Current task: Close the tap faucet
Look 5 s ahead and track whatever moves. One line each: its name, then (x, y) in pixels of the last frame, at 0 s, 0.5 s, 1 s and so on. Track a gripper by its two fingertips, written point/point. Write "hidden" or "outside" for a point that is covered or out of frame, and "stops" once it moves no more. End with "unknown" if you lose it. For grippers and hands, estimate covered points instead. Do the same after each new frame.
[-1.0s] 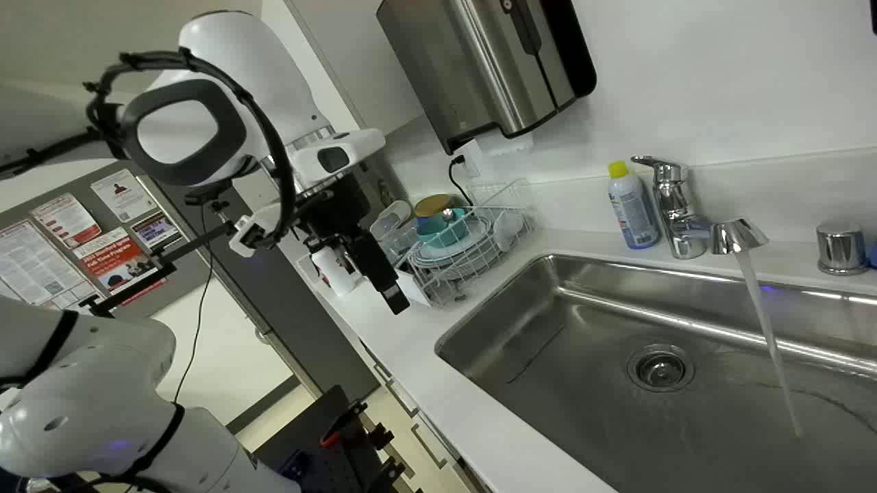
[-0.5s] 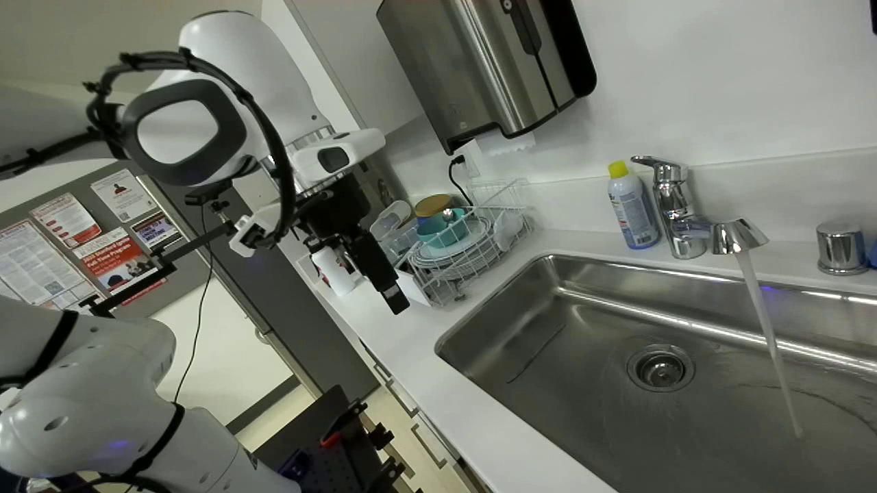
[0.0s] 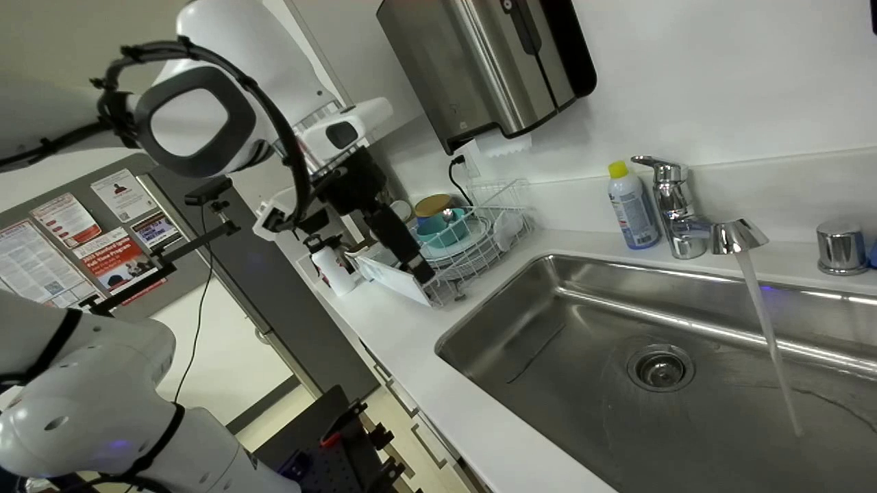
gripper: (430, 276)/(412, 258) (511, 219)/(497, 197) (573, 196)/(566, 163) (583, 194)/(577, 159) (603, 179)/(594, 151) (623, 144)/(604, 129) (633, 147)/(614, 134) (638, 146)/(630, 138) (635, 147)/(635, 147) (635, 148)/(635, 148) (632, 156)/(631, 156)

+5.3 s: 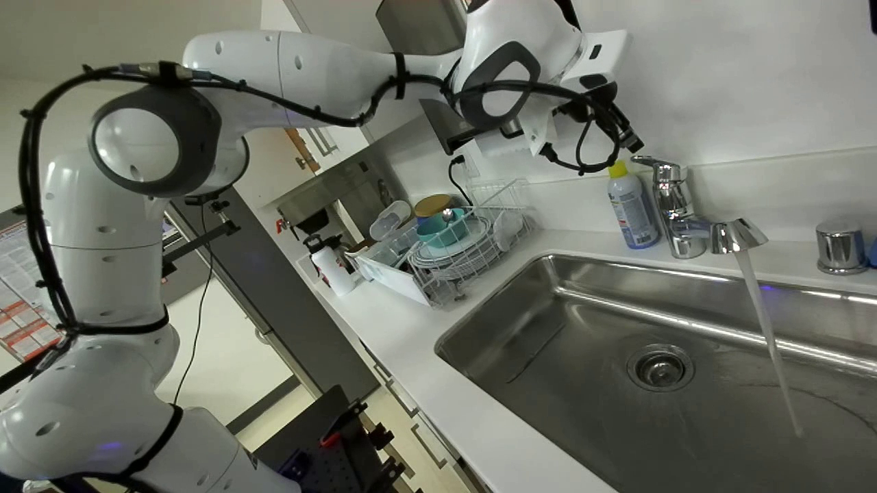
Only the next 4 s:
gripper: (638, 147)/(638, 147) (645, 149)/(644, 149) (650, 150)/(650, 150) (635, 163)/(635, 163) (636, 176)/(635, 175) (639, 180)/(639, 179) (639, 179)/(639, 179) (631, 165)/(631, 165) (589, 153)/(589, 153)

